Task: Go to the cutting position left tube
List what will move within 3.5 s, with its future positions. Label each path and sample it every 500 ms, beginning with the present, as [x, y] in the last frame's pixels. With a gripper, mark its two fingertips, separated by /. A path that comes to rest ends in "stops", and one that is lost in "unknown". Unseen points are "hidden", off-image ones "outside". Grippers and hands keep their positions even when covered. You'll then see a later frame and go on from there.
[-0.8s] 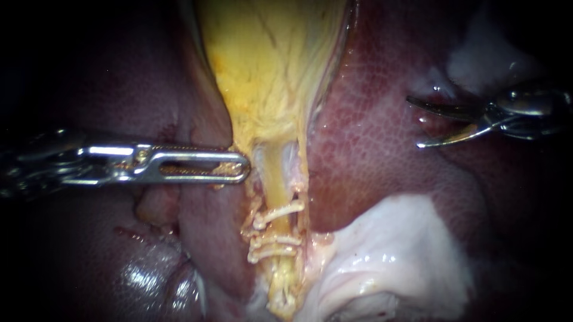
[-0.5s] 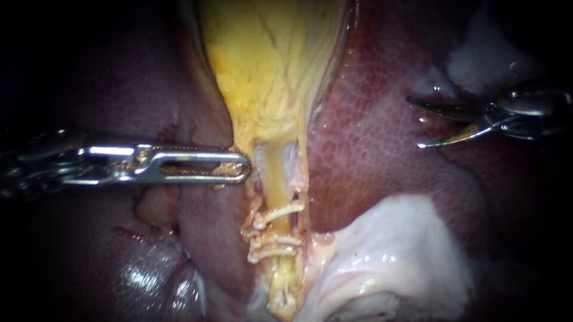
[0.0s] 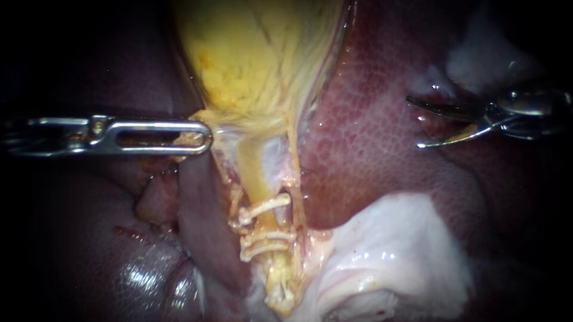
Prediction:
left gripper: [211, 138]/[208, 135] [202, 133]/[198, 132] [202, 133]/[198, 132] [202, 133]/[198, 132] [202, 133]/[198, 132] [204, 133]/[199, 132] [209, 128]/[204, 127] [214, 126]/[209, 125]
right gripper: [406, 99]/[417, 146] [359, 158]/[368, 207] [323, 178]/[329, 222] [287, 199]/[290, 237] [269, 211]/[268, 247] [261, 216]/[256, 249] [250, 217]/[240, 249] [237, 221]/[225, 250]

